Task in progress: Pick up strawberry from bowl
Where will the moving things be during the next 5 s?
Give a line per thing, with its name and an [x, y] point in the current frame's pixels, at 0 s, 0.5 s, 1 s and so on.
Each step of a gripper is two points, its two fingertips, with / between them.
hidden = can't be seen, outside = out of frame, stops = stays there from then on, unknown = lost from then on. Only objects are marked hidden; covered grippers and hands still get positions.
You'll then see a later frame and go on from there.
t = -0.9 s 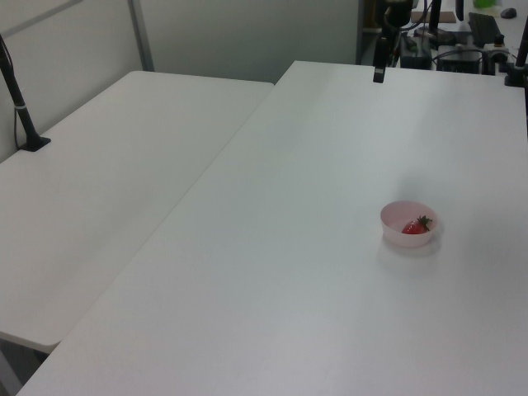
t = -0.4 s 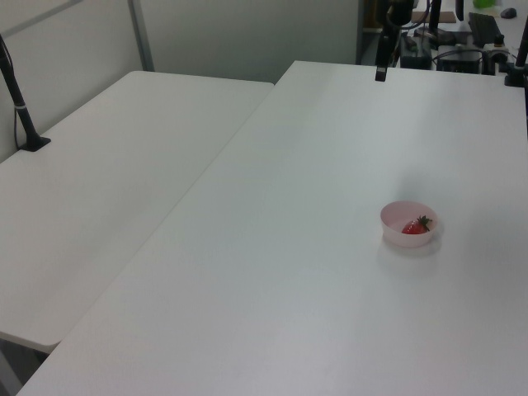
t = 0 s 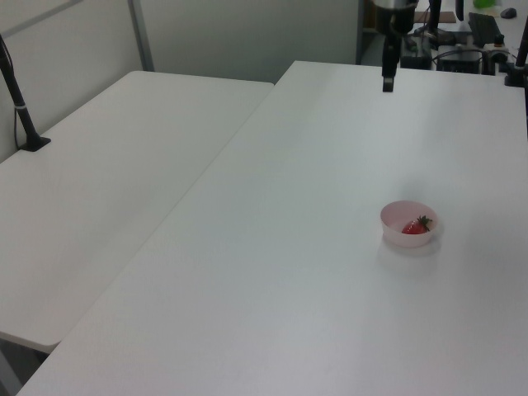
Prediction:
red strawberry: [416, 228] [416, 228] [416, 228] [416, 228] [416, 228] [413, 226] [411, 211] [409, 159] [405, 134] [398, 148] [397, 150]
gripper: [391, 75]/[388, 92] [415, 139]/[424, 159] [411, 193]/[421, 214] [413, 210]/[421, 231] [415, 221]/[422, 240] [415, 226]/[419, 238] [413, 217]/[418, 228] [410, 150]/[414, 158] [408, 133]/[410, 140] [402, 140]/[405, 151] [393, 111]/[396, 128]

